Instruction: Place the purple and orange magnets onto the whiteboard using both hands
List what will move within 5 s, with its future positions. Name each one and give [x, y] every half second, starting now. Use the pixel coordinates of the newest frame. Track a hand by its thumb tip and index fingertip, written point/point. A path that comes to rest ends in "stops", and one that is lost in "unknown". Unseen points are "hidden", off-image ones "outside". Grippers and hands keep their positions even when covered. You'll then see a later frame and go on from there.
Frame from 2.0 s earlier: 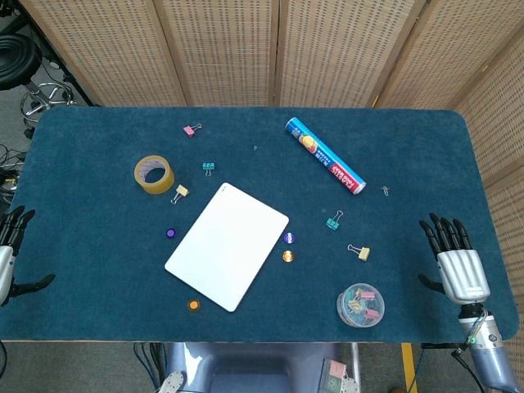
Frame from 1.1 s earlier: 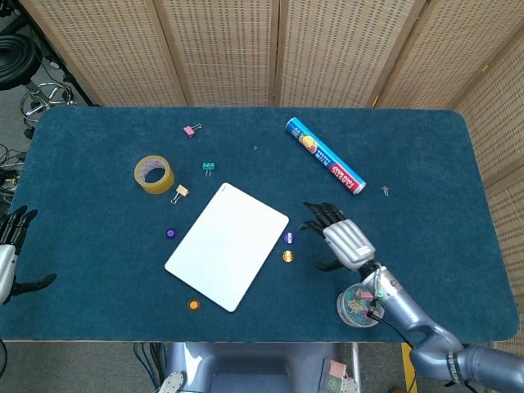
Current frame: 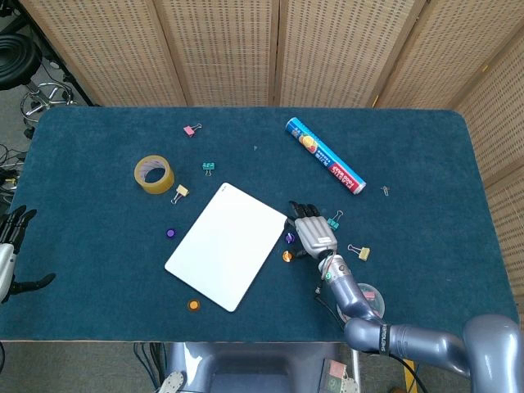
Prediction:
purple round magnet: [289, 238] [289, 238] [289, 238] [288, 239] [288, 239] [286, 238] [272, 235] [254, 239] [250, 242] stops
left robot hand: [56, 274]/[36, 210] [54, 274]/[34, 210] [54, 274]/[34, 210] [53, 274]/[33, 210] [54, 274]/[33, 210] [54, 274]/[34, 210] [51, 273]/[29, 209] [47, 273]/[25, 207] [48, 273]/[26, 208] [50, 274]/[28, 209] [52, 275]/[31, 210]
right robot hand: [292, 250]/[286, 228] [291, 248]/[286, 231] [289, 247]/[286, 233] [288, 246]/[286, 234] [288, 246]/[287, 234] [285, 245]/[284, 233] [272, 242]/[268, 230] [253, 246]/[249, 234] [250, 250]/[244, 233] [264, 258]/[256, 235] [286, 263]/[280, 243]

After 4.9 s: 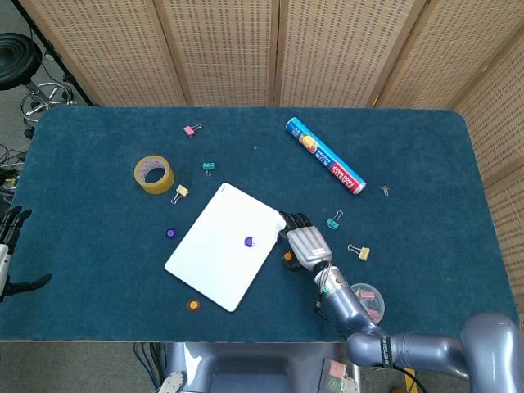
orange round magnet: [287, 256] [287, 256] [287, 256] [287, 256] [288, 257] [283, 257] [255, 263] [234, 268] [230, 271] stops
right robot hand: [286, 263]/[279, 242] [286, 264]/[281, 246] [287, 264]/[283, 251] [287, 263]/[286, 251] [287, 263]/[286, 251] [282, 264]/[281, 251] [255, 270]/[252, 257] [233, 274]/[231, 261] [229, 278]/[226, 265] [231, 276]/[226, 265] [262, 258]/[257, 244]

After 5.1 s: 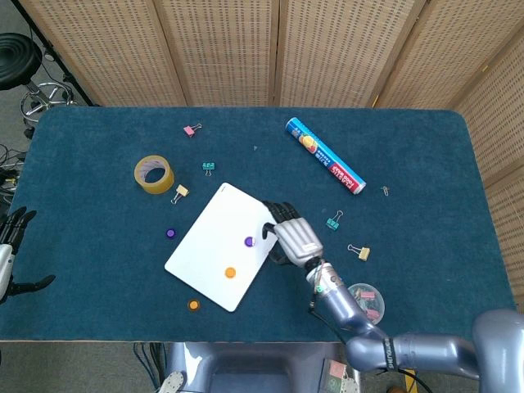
left robot hand: [55, 276]/[36, 211] [79, 269]/[68, 206] [112, 260]/[116, 201] [139, 252]/[150, 203] [164, 247]/[174, 215] [168, 242]/[174, 220] [169, 242]/[174, 223] [169, 241]/[175, 225] [169, 241]/[174, 228] stops
right robot hand: [269, 253]/[264, 238] [363, 247]/[359, 197] [429, 267]/[435, 218] [449, 280]/[459, 234] [451, 280]/[461, 237] stops

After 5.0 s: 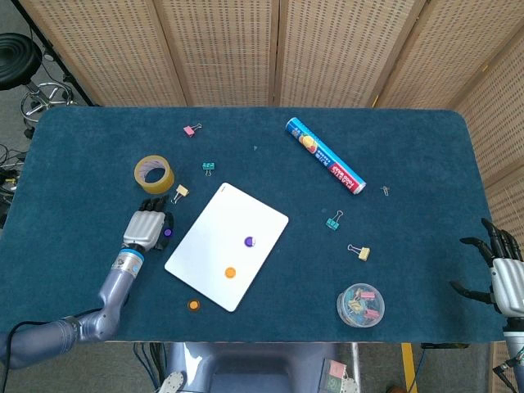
purple round magnet: [167, 233] [178, 224] [210, 223] [229, 231] stops
left robot hand: [166, 239]/[170, 228] [178, 232]/[182, 219] [210, 231]/[215, 219] [228, 237]/[234, 225] [228, 237]/[234, 222] [222, 239]/[233, 214] [195, 253]/[210, 230] [174, 298]/[193, 276] [176, 313]/[196, 294] [182, 314]/[200, 298] [186, 314]/[200, 302]

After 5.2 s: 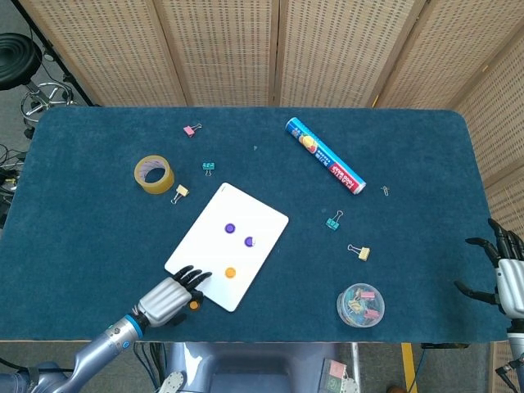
orange round magnet: [193, 305] [193, 305] [193, 305] [193, 305] [192, 303] [191, 301] [191, 286] [192, 268] [196, 255] [205, 256] [209, 256]
left robot hand: [187, 314]/[200, 303] [189, 314]/[201, 302] [192, 312]/[200, 302] [193, 311]/[199, 301] [191, 310]/[197, 300] [190, 308]/[196, 298] [190, 294]/[197, 284] [191, 276]/[198, 268] [197, 263]/[203, 255] [205, 263]/[213, 251] [206, 264]/[226, 233]

